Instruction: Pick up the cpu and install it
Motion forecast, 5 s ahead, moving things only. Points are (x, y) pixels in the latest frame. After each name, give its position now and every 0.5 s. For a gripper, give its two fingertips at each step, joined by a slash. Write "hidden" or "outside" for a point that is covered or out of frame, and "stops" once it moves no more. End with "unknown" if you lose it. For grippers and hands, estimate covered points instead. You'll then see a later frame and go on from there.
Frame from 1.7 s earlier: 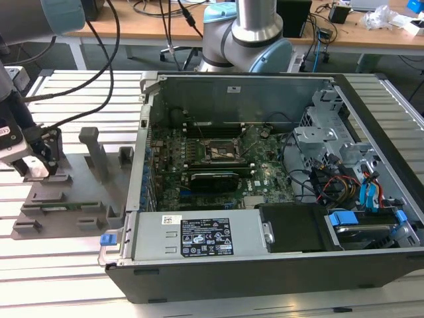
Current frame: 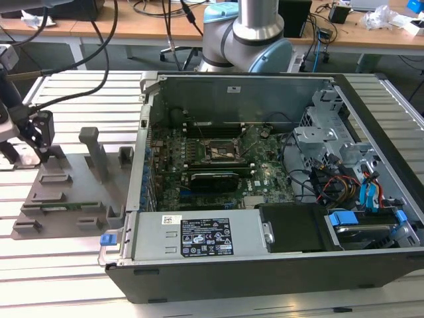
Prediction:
square silver CPU: (28, 156) (25, 152) (22, 148) (19, 144) (16, 140) (13, 136) hidden hidden hidden hidden hidden
gripper: (45, 160)/(19, 161) (42, 156)/(16, 157) (40, 152)/(13, 153) (38, 149)/(10, 150) (35, 145)/(7, 146) (33, 141)/(4, 142) (29, 135)/outside (25, 130)/outside (13, 111)/outside (7, 101)/outside (1, 94)/outside

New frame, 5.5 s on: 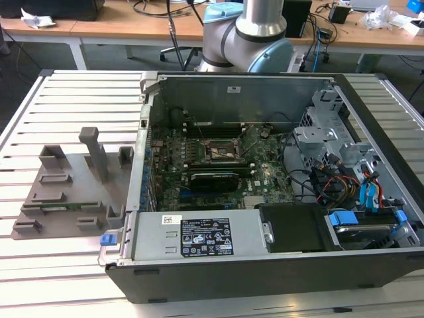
square silver CPU: hidden hidden hidden hidden hidden hidden hidden (37, 85) (46, 87) (56, 89) (65, 91)
gripper: outside outside outside (11, 82)/outside (25, 84)/outside (39, 87)/(6, 87) (51, 88)/(17, 89) (58, 90)/(25, 91) (68, 93)/(35, 94) (76, 95)/(44, 96) (86, 97)/(54, 98)

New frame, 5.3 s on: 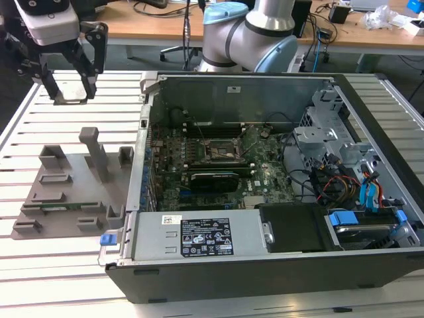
square silver CPU: (71, 92) (77, 93) (82, 95) (88, 96) (94, 98) (99, 98) (105, 99) (110, 100) (115, 101) (120, 102) (129, 103)
gripper: (91, 97)/(60, 98) (98, 99)/(67, 100) (103, 100)/(72, 101) (108, 102)/(78, 102) (113, 102)/(83, 103) (118, 103)/(88, 104) (123, 104)/(94, 105) (127, 104)/(98, 105) (133, 106)/(103, 106) (137, 107)/(108, 108) (147, 108)/(118, 109)

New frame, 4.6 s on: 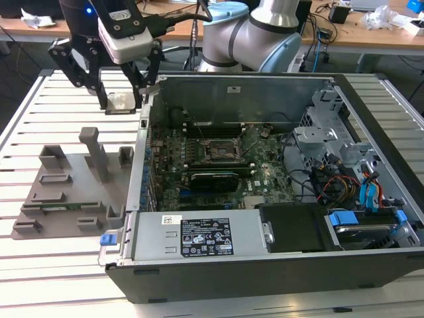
square silver CPU: (121, 103) (131, 104) (141, 105) (152, 105) (160, 106) (169, 107) (177, 108) (185, 109) (191, 111) (197, 112) (203, 113)
gripper: (139, 107)/(109, 108) (149, 108)/(120, 109) (158, 109)/(129, 110) (168, 110)/(140, 110) (175, 110)/(147, 111) (182, 111)/(155, 112) (190, 112)/(163, 113) (199, 113)/(171, 114) (205, 114)/(178, 114) (211, 115)/(184, 115) (216, 115)/(190, 116)

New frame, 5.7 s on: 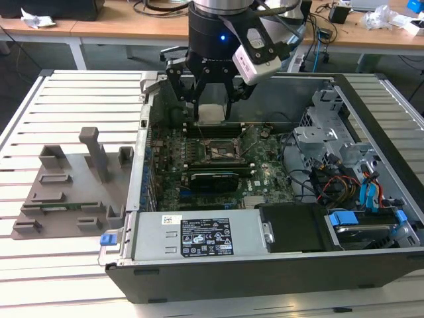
square silver CPU: (211, 115) (217, 117) (221, 121) (222, 121) (223, 121) (223, 123) (224, 125) (224, 127) (225, 129) stops
gripper: (225, 119)/(199, 119) (230, 122)/(204, 123) (233, 125)/(208, 126) (233, 124)/(209, 124) (234, 124)/(210, 125) (235, 125)/(211, 126) (235, 128)/(211, 129) (235, 130)/(212, 131) (235, 132)/(212, 133) stops

